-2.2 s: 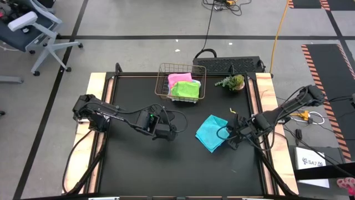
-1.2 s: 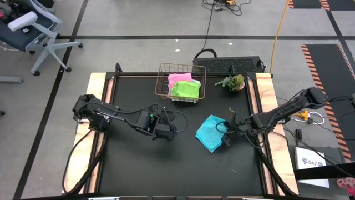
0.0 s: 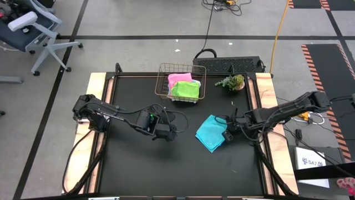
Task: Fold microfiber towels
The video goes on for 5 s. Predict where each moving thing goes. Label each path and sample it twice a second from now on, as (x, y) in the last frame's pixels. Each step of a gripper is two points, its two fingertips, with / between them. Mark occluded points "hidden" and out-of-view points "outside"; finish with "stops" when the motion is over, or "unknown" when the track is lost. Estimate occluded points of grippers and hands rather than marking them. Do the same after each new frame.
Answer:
turquoise microfiber towel: (213, 133) (214, 130) (216, 127) (217, 126) (217, 126) (217, 126) (214, 126) (201, 130) (198, 131) stops
left gripper: (153, 139)/(163, 130) (153, 139)/(164, 130) (153, 139)/(164, 130) (163, 136)/(171, 126) (179, 129)/(187, 119) (176, 124)/(184, 116) (161, 123)/(169, 114) (147, 126)/(157, 117) stops
right gripper: (226, 131)/(226, 128) (226, 125)/(225, 122) (225, 119)/(224, 116) (225, 116)/(224, 113) (224, 119)/(223, 112) (221, 122)/(220, 116) (215, 126)/(215, 122) (204, 130)/(203, 126) (202, 131)/(201, 127) (203, 131)/(202, 126) (205, 131)/(204, 125)

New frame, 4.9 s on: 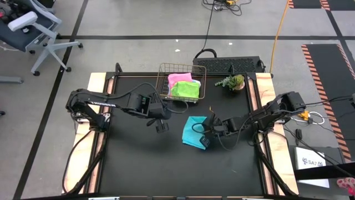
turquoise microfiber towel: (197, 132) (197, 132) (197, 132) (197, 132) (197, 132) (197, 132) (197, 133) (196, 133) (192, 132) (190, 131) (189, 130)
left gripper: (147, 126)/(157, 117) (154, 125)/(164, 117) (161, 125)/(172, 117) (169, 126)/(177, 118) (179, 127)/(183, 119) (182, 126)/(186, 120) (186, 126)/(189, 122) (186, 125)/(188, 122) (183, 124)/(185, 121) (181, 123)/(184, 120) (180, 122)/(183, 118)
right gripper: (205, 132)/(204, 125) (208, 130)/(206, 124) (211, 129)/(208, 122) (212, 129)/(209, 122) (212, 129)/(210, 121) (212, 128)/(210, 120) (212, 128)/(210, 120) (212, 128)/(211, 120) (210, 128)/(209, 119) (207, 126)/(207, 116) (203, 122)/(206, 113)

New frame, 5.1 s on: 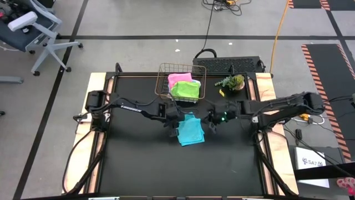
turquoise microfiber towel: (189, 129) (189, 129) (189, 129) (189, 129) (189, 129) (190, 125) (188, 122) stops
left gripper: (180, 122)/(183, 118) (149, 120)/(160, 114) (128, 118)/(138, 112) (127, 117)/(138, 112) (127, 117)/(138, 112) (127, 117)/(138, 112) (127, 117)/(138, 112) (133, 121)/(143, 114) (150, 130)/(160, 121) (165, 136)/(172, 126) (173, 128)/(176, 124)
right gripper: (202, 121)/(206, 112) (195, 115)/(195, 107) (195, 117)/(192, 109) (195, 118)/(192, 112) (194, 121)/(192, 117) (189, 115)/(188, 112) (185, 112)/(185, 109) (184, 115)/(184, 110) (188, 125)/(188, 117) (191, 129)/(191, 120) (193, 129)/(193, 121)

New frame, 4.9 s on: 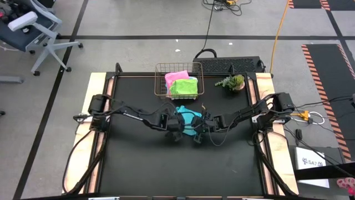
turquoise microfiber towel: (187, 121) (187, 123) (181, 130) (178, 134) (176, 134) (172, 134) (172, 134) (171, 134) (170, 132) (169, 129) (169, 128)
left gripper: (173, 128)/(176, 123) (174, 126)/(176, 124) (169, 133)/(170, 132) (165, 137)/(167, 135) (162, 137)/(164, 135) (158, 138)/(160, 135) (155, 142)/(159, 135) (159, 137)/(163, 130) (156, 135)/(160, 128) (154, 131)/(159, 124) (149, 124)/(156, 117)
right gripper: (193, 129)/(193, 121) (194, 129)/(195, 120) (195, 128)/(195, 121) (190, 130)/(191, 122) (186, 131)/(186, 123) (184, 130)/(182, 122) (184, 132)/(183, 123) (185, 133)/(184, 123) (185, 134)/(184, 123) (184, 133)/(183, 122) (178, 129)/(176, 113)

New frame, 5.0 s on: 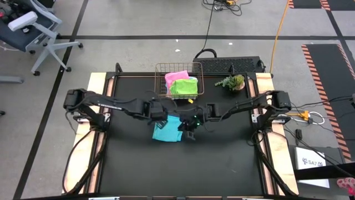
turquoise microfiber towel: (169, 128) (169, 128) (169, 128) (170, 128) (169, 128) (169, 127) (167, 112) (164, 89) (172, 80) (189, 78) (185, 83)
left gripper: (149, 124)/(156, 117) (147, 128)/(157, 120) (151, 131)/(159, 121) (155, 129)/(161, 120) (156, 127)/(160, 121) (157, 125)/(159, 122) (160, 111)/(161, 109) (160, 89)/(160, 87) (171, 78)/(171, 76) (191, 74)/(191, 72) (181, 82)/(182, 79)
right gripper: (178, 129)/(176, 113) (183, 125)/(175, 110) (187, 122)/(181, 105) (188, 122)/(183, 103) (188, 121)/(183, 104) (187, 121)/(183, 104) (193, 120)/(184, 103) (196, 119)/(186, 103) stops

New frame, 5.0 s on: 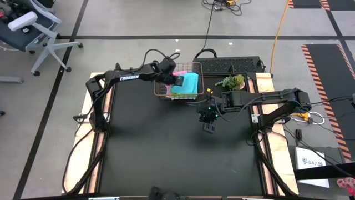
wire basket of folded towels: (179, 81) (176, 81) (176, 81) (176, 81) (176, 81) (172, 82) stops
left gripper: (181, 82)/(182, 79) (178, 80)/(179, 77) (176, 79)/(178, 76) (170, 85)/(176, 76) (161, 90)/(170, 79) (156, 89)/(166, 80) (138, 110)/(149, 103) (139, 125)/(144, 121) (143, 124)/(144, 122) (140, 122)/(141, 121) (137, 121)/(137, 119)
right gripper: (199, 119)/(187, 103) (199, 119)/(187, 103) (199, 121)/(187, 106) (199, 121)/(187, 106) (199, 121)/(187, 106) (199, 121)/(187, 106) (209, 114)/(205, 107) (218, 112)/(218, 111) (220, 112)/(220, 111) (221, 108)/(221, 106) (221, 104)/(221, 102)

